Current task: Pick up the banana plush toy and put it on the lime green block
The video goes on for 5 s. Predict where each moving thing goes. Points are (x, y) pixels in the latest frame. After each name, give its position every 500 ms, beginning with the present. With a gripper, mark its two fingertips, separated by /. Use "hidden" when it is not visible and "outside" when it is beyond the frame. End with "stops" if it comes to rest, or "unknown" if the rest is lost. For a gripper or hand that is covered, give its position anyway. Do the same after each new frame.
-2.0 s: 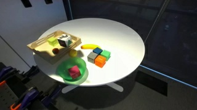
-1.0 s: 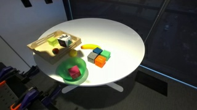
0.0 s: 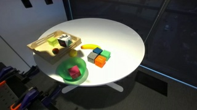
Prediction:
gripper: (50, 6)/(31, 9) (56, 5)/(37, 8) (68, 4)/(51, 3) (82, 11)/(68, 7) (84, 19)/(75, 13) (85, 23)/(79, 17) (93, 25)/(87, 19) (96, 27)/(91, 22) (97, 28)/(92, 22) (96, 30)/(91, 25) (94, 37)/(90, 32)

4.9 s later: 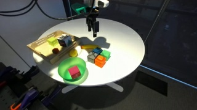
yellow banana plush toy: (91, 47) (91, 47) (91, 47) (91, 47) (91, 47) (91, 47) (91, 47) (91, 46) (91, 45) (91, 44) (91, 40)
gripper: (95, 37)/(90, 32) (92, 39)/(88, 34) (91, 43)/(88, 37) (90, 46)/(89, 40) (90, 48)/(88, 42) (90, 49)/(89, 43) (91, 50)/(89, 44) (91, 50)/(90, 46) (90, 49)/(89, 46) (89, 46)/(88, 44) (90, 42)/(88, 40)

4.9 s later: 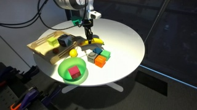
yellow banana plush toy: (92, 41) (88, 36) (81, 33) (74, 31) (70, 30) (65, 31) (63, 31) (61, 32) (57, 33) (53, 33) (51, 35)
gripper: (90, 43)/(88, 41) (87, 38)/(85, 36) (79, 35)/(77, 34) (73, 34)/(70, 33) (68, 33)/(64, 32) (62, 34)/(58, 33) (62, 34)/(58, 33) (61, 35)/(57, 34) (57, 35)/(53, 35) (52, 36)/(48, 36) (50, 37)/(45, 37)

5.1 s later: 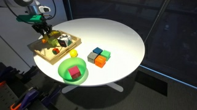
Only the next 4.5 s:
yellow banana plush toy: (50, 35) (50, 38) stops
gripper: (50, 38)/(45, 38) (52, 38)/(42, 37) (50, 35)/(39, 35) (47, 33)/(36, 32) (46, 31)/(37, 29) (44, 27)/(35, 25) (42, 21)/(33, 19) (35, 15)/(26, 13) (28, 11)/(18, 8) (27, 12)/(17, 8)

